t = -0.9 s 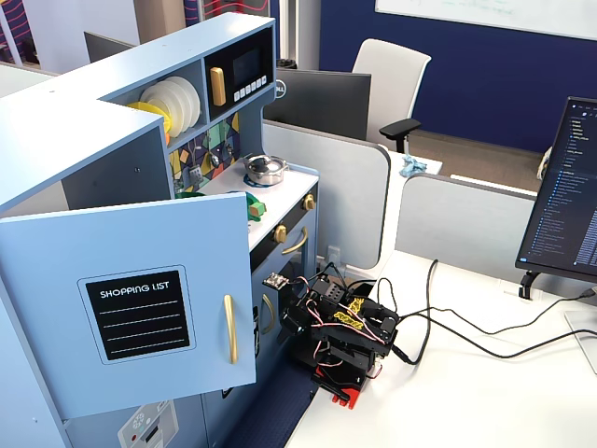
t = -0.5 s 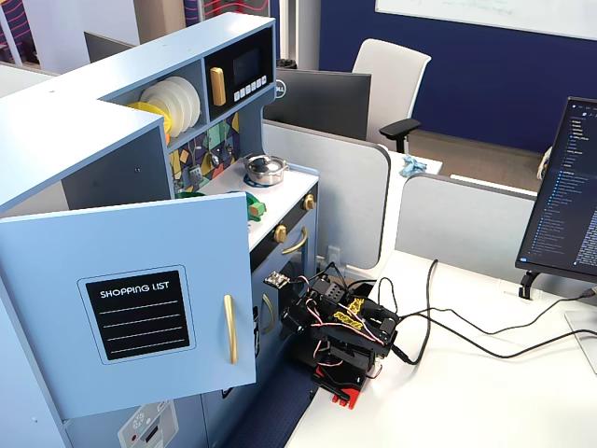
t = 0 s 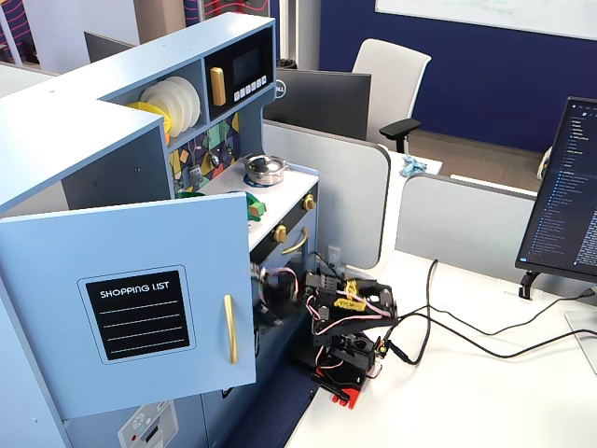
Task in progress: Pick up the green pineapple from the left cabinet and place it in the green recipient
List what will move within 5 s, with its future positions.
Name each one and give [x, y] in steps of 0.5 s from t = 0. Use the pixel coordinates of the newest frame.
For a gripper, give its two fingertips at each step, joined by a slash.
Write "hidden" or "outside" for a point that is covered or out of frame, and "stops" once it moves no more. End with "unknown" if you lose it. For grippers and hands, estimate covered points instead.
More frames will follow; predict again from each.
green toy pineapple: hidden hidden hidden hidden hidden hidden hidden hidden [218, 184] [199, 185] hidden
black robot gripper: [236, 333]/[238, 327] [207, 309]/[209, 294] [188, 316]/[189, 296] [168, 323]/[169, 298] [154, 323]/[156, 298] [146, 316]/[148, 300] [179, 295]/[182, 282] [213, 266]/[218, 253] [210, 215]/[219, 204] [188, 197]/[199, 187] [176, 202]/[188, 185]

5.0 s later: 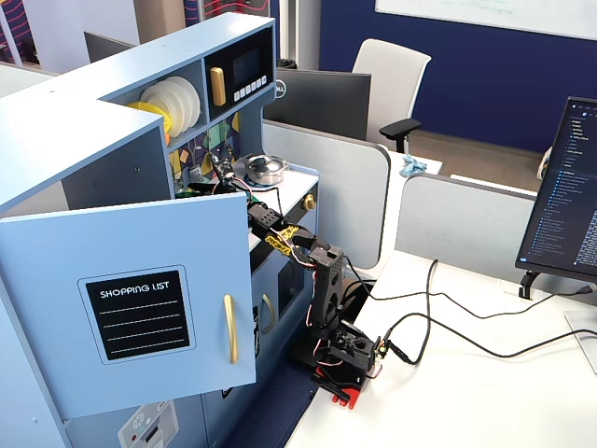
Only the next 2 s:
black robot gripper: [176, 202]/[188, 185] [201, 202]/[210, 188] [231, 255]/[238, 245] [261, 308]/[265, 302] [279, 340]/[282, 336]

